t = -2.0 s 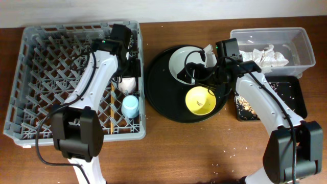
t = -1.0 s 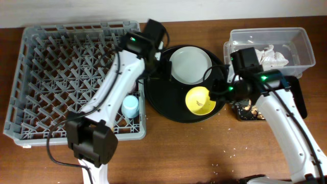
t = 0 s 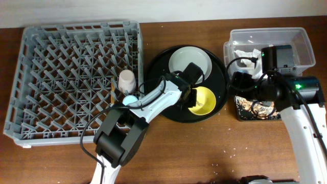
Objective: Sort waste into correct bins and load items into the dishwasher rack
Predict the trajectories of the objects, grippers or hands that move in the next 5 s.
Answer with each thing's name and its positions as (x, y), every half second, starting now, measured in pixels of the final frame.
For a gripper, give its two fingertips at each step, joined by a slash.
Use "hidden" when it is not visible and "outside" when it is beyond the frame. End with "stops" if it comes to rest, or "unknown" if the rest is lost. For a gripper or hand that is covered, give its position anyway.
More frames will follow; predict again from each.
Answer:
yellow bowl: (200, 101) (198, 104) (159, 70) (120, 35) (111, 31) (111, 35) (116, 36) (124, 41) (125, 45) (128, 48) (128, 48)
robot's left gripper: (182, 101)/(190, 102) (185, 103)/(185, 103) (127, 37)/(127, 37) (108, 26)/(108, 26) (98, 33)/(98, 33) (105, 33)/(105, 33) (107, 33)/(108, 33) (114, 33)/(123, 37) (125, 31)/(135, 37) (159, 53)/(171, 61) (166, 67)/(177, 67)

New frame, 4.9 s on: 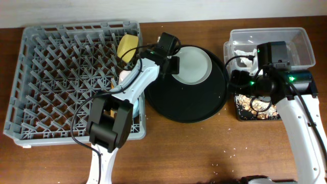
pale grey plate: (190, 65) (187, 68) (185, 70) (183, 70) (183, 71) (184, 71) (172, 51) (120, 19) (97, 23) (97, 33) (99, 42)
robot's left gripper: (163, 66)/(176, 66) (173, 75)/(181, 75) (167, 77)/(176, 76) (156, 70)/(164, 69) (159, 75)/(165, 73) (164, 75)/(164, 75) (158, 51)/(158, 51) (97, 17)/(97, 17) (80, 22)/(80, 22) (86, 27)/(86, 27) (90, 24)/(109, 32)

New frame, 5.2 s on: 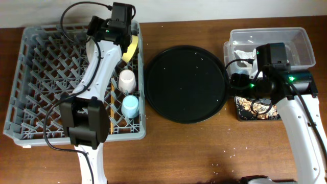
robot's left gripper: (90, 26)/(110, 35) (140, 40)/(164, 54) (165, 74)/(187, 85) (158, 68)/(182, 77) (154, 62)/(180, 72) (154, 62)/(180, 72) (154, 62)/(180, 72) (154, 62)/(180, 72) (154, 62)/(180, 72) (154, 62)/(180, 72) (142, 64)/(169, 73)
robot's right gripper: (228, 88)/(251, 94) (228, 88)/(251, 94) (228, 88)/(251, 94) (226, 87)/(253, 94) (226, 87)/(253, 94) (230, 86)/(257, 93) (250, 77)/(280, 83) (231, 108)/(257, 108) stops

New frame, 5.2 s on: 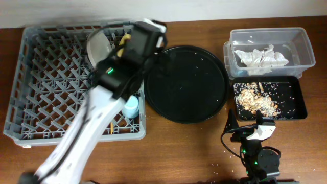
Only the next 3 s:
robot's left gripper: (136, 44)/(166, 52) (86, 78)/(118, 82) (84, 111)/(113, 113) (87, 116)/(115, 118) stops

